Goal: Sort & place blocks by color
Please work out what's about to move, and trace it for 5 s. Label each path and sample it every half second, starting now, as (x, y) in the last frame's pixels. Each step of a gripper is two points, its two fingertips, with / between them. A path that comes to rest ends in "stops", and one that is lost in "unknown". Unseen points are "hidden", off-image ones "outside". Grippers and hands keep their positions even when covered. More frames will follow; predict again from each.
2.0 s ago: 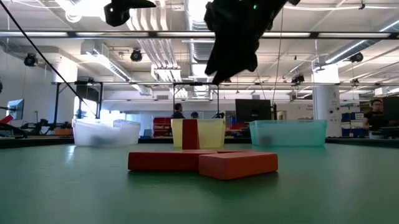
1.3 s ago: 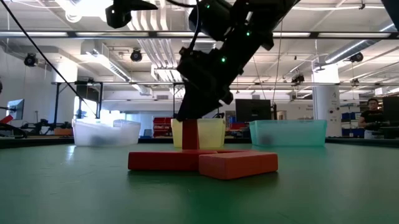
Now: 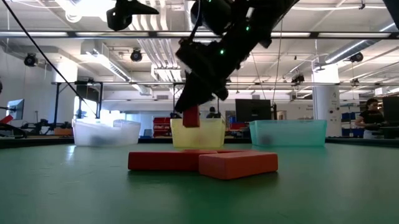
short red block: (191, 114) (240, 72) (291, 118) (291, 125) (290, 132) (289, 138) stops
robot's left gripper: (158, 12)/outside (158, 12)/outside (158, 13)/outside (158, 13)/outside (118, 37)/(127, 15) outside outside outside outside outside (127, 24)/(129, 14)
robot's right gripper: (177, 108)/(178, 109) (228, 72)/(228, 72) (284, 114)/(286, 114) (281, 114)/(288, 114) (256, 87)/(265, 90) (250, 79)/(257, 81) (251, 81)/(258, 83) (250, 81)/(257, 83) (250, 81)/(257, 83) (244, 75)/(251, 78) (230, 35)/(235, 42)

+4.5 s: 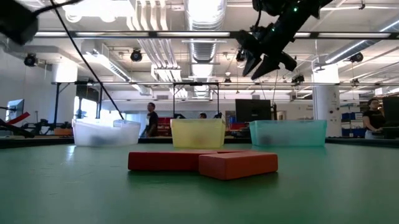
orange block: hidden (123, 19) (161, 69) (191, 111) (190, 121) (188, 139) stops
robot's left gripper: outside (127, 24)/(129, 14) (187, 68)/(192, 62) (189, 115)/(195, 113) (187, 116)/(196, 113) (189, 95)/(198, 90) (181, 31)/(186, 20) (180, 23)/(185, 13) (180, 24)/(186, 14) (179, 29)/(185, 18) (178, 33)/(184, 23)
robot's right gripper: (244, 75)/(251, 78) (230, 35)/(235, 42) outside/(248, 1) (241, 7)/(246, 16) (236, 19)/(241, 27) (238, 24)/(244, 34) (334, 54)/(344, 62) outside outside outside outside

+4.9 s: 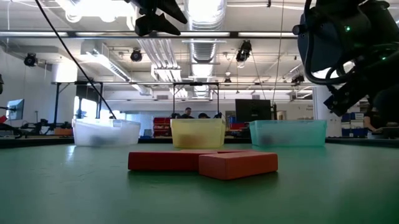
blue block: hidden hidden (237, 3) hidden hidden hidden hidden (178, 69) (135, 101) (101, 128) (102, 138)
robot's left gripper: (178, 33)/(184, 23) (180, 31)/(185, 21) outside outside outside outside outside (170, 62)/(174, 58) (109, 104)/(112, 105) (98, 118)/(100, 119) (98, 118)/(103, 119)
robot's right gripper: outside outside outside/(239, 3) outside outside outside outside outside outside stops

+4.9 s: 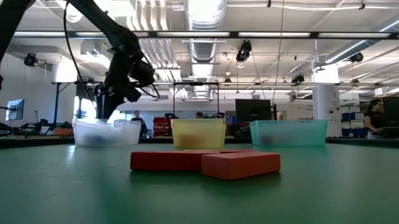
orange block: (241, 165) (241, 165) (241, 165) (241, 165) (237, 164) (233, 163) (231, 159) (231, 159) (245, 161) (249, 162) (249, 162)
flat red block: (221, 157) (221, 157) (221, 157) (221, 157) (218, 156) (215, 156) (206, 155) (202, 154) (203, 154) (194, 154) (192, 154)
robot's left gripper: (98, 119)/(103, 119) (103, 102)/(110, 103) (136, 49)/(141, 40) (145, 19)/(146, 4) (147, 20)/(147, 4) (147, 20)/(147, 4) (147, 20)/(148, 5) stops
robot's right gripper: outside outside outside/(241, 14) (302, 51)/(292, 65) (257, 119)/(249, 126) (227, 139)/(225, 139) (214, 140)/(216, 139) (202, 138)/(205, 140) (224, 144)/(221, 148) (194, 126)/(198, 132) (210, 147)/(191, 139)

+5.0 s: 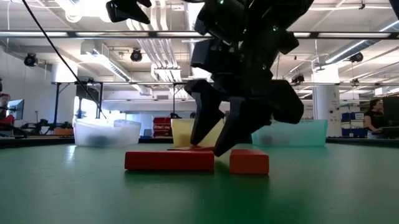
flat red block: (192, 154) (186, 154) (183, 144) (223, 143) (263, 142) (303, 142) stops
robot's left gripper: (148, 22)/(149, 7) (149, 23)/(151, 8) (151, 22)/(153, 8) (151, 22)/(153, 8) (151, 23)/(153, 10) (151, 23)/(154, 10) (151, 25)/(154, 12) (134, 56)/(139, 41) (17, 79)/outside outside outside
robot's right gripper: (210, 147)/(191, 139) (199, 162)/(188, 159) (193, 142)/(189, 141) (238, 99)/(237, 98) (275, 100)/(278, 100) (296, 119)/(306, 118) (272, 98)/(283, 99) (255, 82)/(267, 86) stops

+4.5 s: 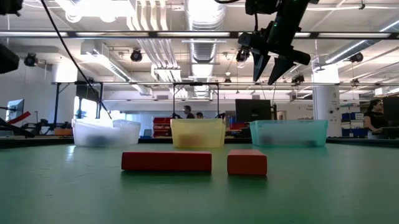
blue block: hidden hidden hidden hidden (57, 58) (102, 74) (107, 107) (101, 134) (98, 139) stops
robot's left gripper: outside outside outside outside (13, 57)/(10, 55) (101, 72)/(102, 71) (108, 103)/(108, 103) (107, 122)/(107, 122) (108, 119)/(110, 119) (126, 77)/(128, 75) (136, 35)/(138, 32)
robot's right gripper: (254, 81)/(266, 84) (254, 81)/(266, 84) (254, 81)/(266, 84) (254, 81)/(266, 84) (254, 81)/(266, 84) (254, 81)/(266, 84) (254, 81)/(266, 84) (254, 81)/(266, 84) (252, 78)/(264, 84) (260, 53)/(276, 66) (376, 2)/(394, 26)

